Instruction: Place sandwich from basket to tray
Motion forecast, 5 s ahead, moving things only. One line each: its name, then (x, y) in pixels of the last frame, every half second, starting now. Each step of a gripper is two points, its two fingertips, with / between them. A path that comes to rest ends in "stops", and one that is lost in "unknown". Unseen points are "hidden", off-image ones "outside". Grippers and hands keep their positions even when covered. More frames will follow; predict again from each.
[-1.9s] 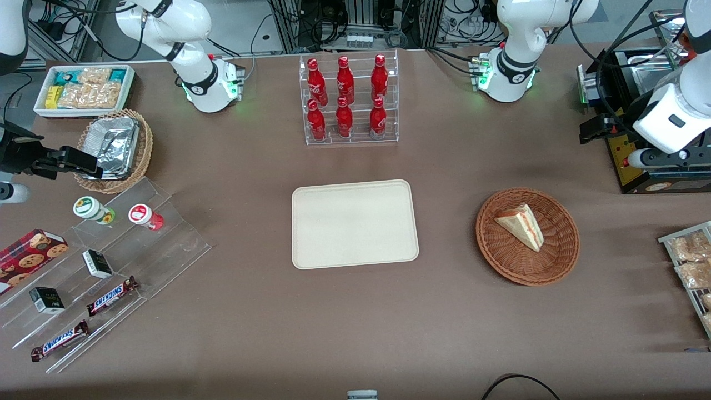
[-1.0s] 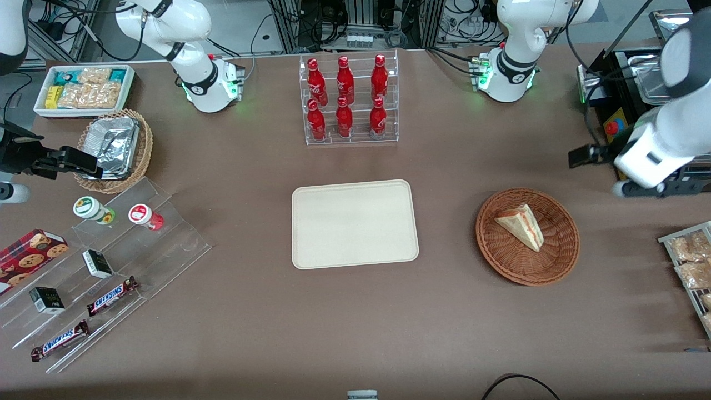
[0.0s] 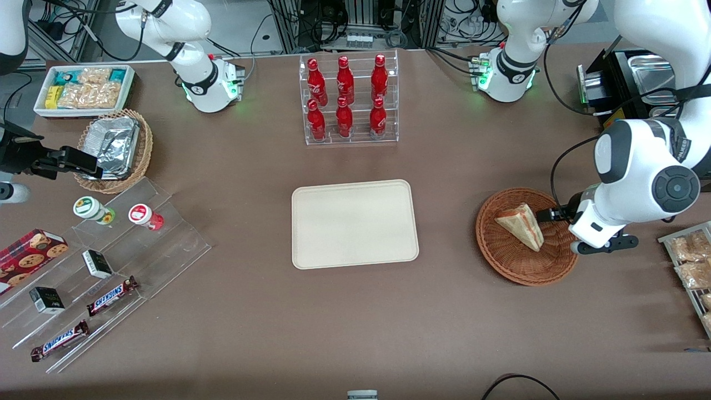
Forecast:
triangular sandwich: (521, 226) (521, 226) (521, 226) (521, 226) (521, 226) (521, 226) (524, 227) (528, 226) (478, 225) (428, 224) (384, 223)
gripper: (540, 218)/(574, 213) (535, 228)/(563, 213) (522, 230)/(545, 210) (520, 226)/(542, 206) (517, 226)/(536, 206) (514, 223)/(532, 204) (518, 220)/(525, 212) (526, 216)/(530, 212) (499, 212)/(504, 209) (430, 207)/(436, 206) (381, 205)/(387, 204)

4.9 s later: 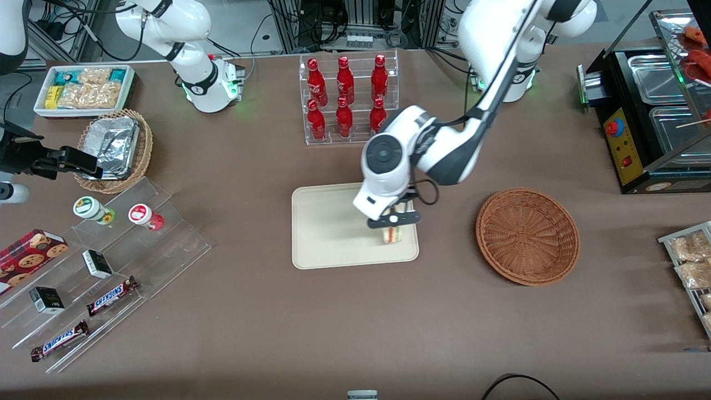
triangular sandwich: (391, 223) (364, 222) stops
gripper: (391, 205)/(397, 204) (362, 205)/(368, 205) (358, 210)/(364, 210) (359, 211)/(364, 210) (358, 212)/(363, 211) (348, 214)/(372, 208) (341, 212)/(371, 205) (367, 215)/(401, 210) (458, 225)/(497, 225) (529, 213)/(569, 214) (548, 196)/(589, 196)

